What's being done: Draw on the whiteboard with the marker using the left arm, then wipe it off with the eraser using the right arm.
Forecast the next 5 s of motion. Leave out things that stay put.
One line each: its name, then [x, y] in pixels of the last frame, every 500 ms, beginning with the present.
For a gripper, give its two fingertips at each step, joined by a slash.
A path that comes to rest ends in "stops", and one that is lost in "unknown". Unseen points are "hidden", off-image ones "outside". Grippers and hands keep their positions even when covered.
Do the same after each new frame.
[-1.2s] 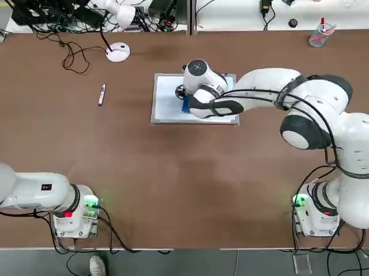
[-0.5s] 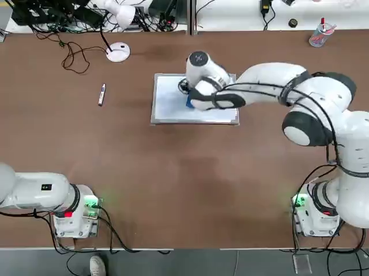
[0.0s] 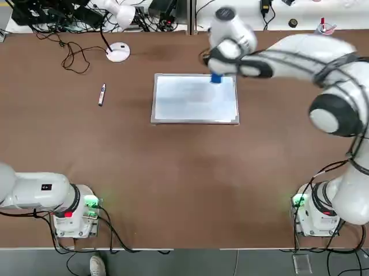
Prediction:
blue eraser: [217, 73] [252, 63] [282, 63] [298, 70] [306, 77] [304, 80] [301, 84] stops
right gripper: [210, 70]/[224, 71] [244, 60]/[259, 59] [274, 62]/[289, 59] [291, 68]/[305, 67] [300, 75]/[313, 74] [297, 79]/[310, 78] [295, 83]/[308, 82] [293, 84]/[308, 83] [292, 84]/[310, 83] [291, 79]/[312, 78] [296, 63]/[322, 60]

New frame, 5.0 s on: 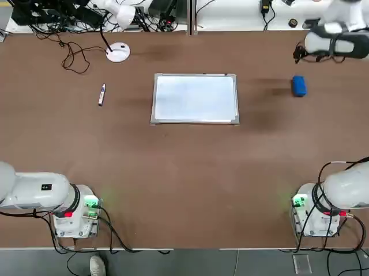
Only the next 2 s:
right gripper: [296, 63]/[322, 60] [305, 47]/[329, 42] [326, 30]/[351, 27] [336, 22]/[363, 24] [329, 18]/[357, 20]

